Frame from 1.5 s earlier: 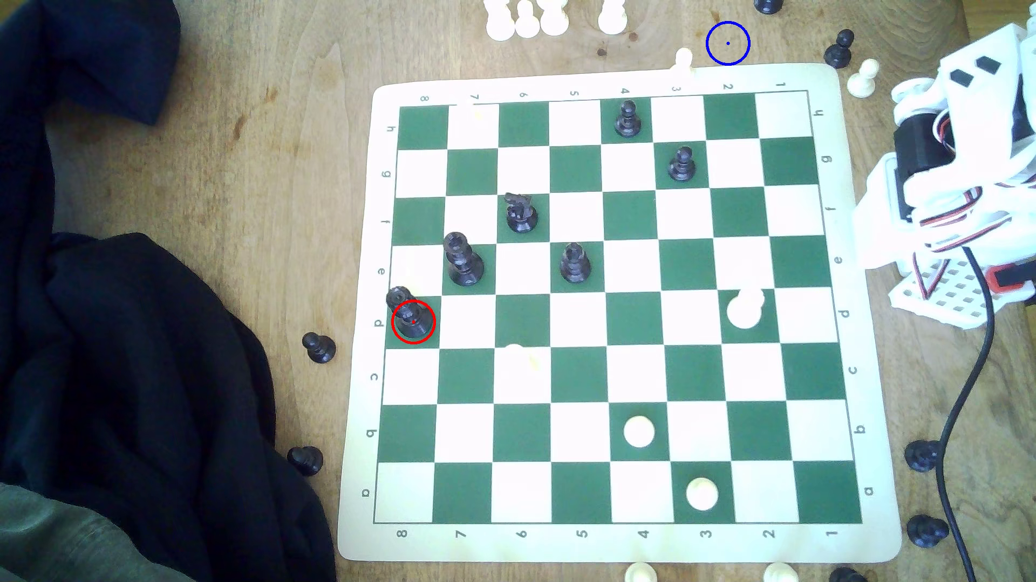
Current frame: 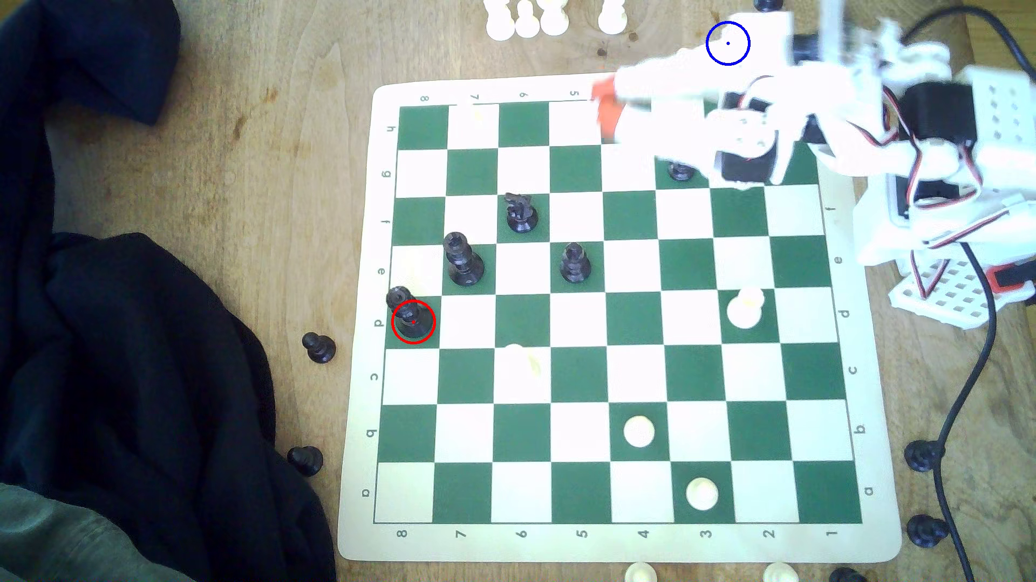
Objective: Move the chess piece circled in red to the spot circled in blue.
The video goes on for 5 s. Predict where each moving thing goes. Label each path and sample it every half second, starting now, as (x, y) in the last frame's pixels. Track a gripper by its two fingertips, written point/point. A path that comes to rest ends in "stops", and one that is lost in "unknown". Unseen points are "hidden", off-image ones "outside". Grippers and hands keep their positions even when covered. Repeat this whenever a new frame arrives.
tall black chess piece: (408, 314) (408, 314) (408, 314) (408, 314) (408, 314) (408, 309) (385, 270) (504, 79) hidden (724, 8) (724, 20)
gripper: (596, 92)/(596, 93) (507, 197)/(535, 209) (429, 251)/(467, 258) (396, 271)/(434, 275) (381, 286)/(414, 289) (376, 297)/(392, 299) (355, 259)/(369, 262) outside outside outside outside

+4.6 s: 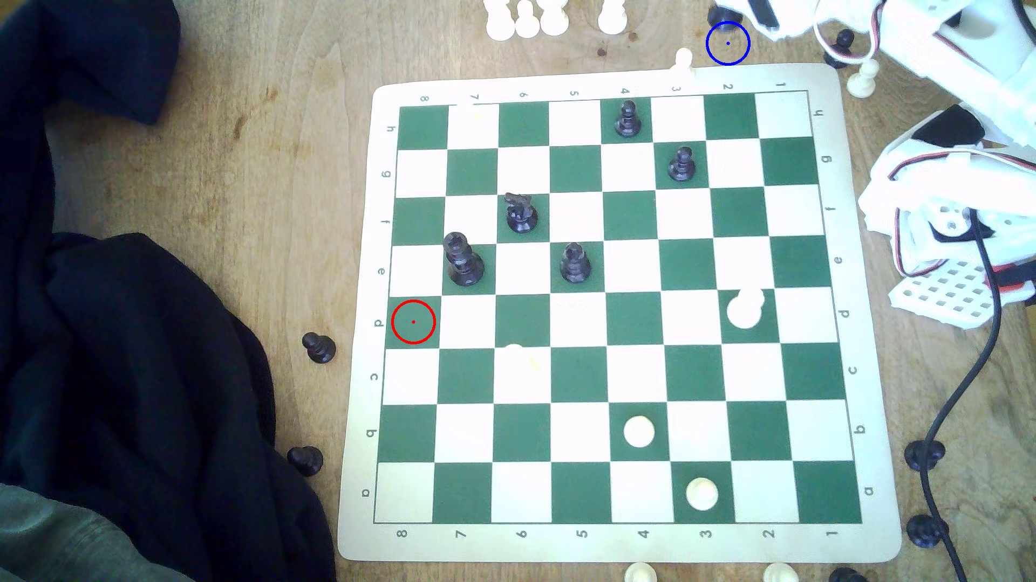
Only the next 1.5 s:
tall black chess piece: (724, 8) (724, 23) (725, 31) (726, 39)
gripper: outside outside outside outside/(721, 1)

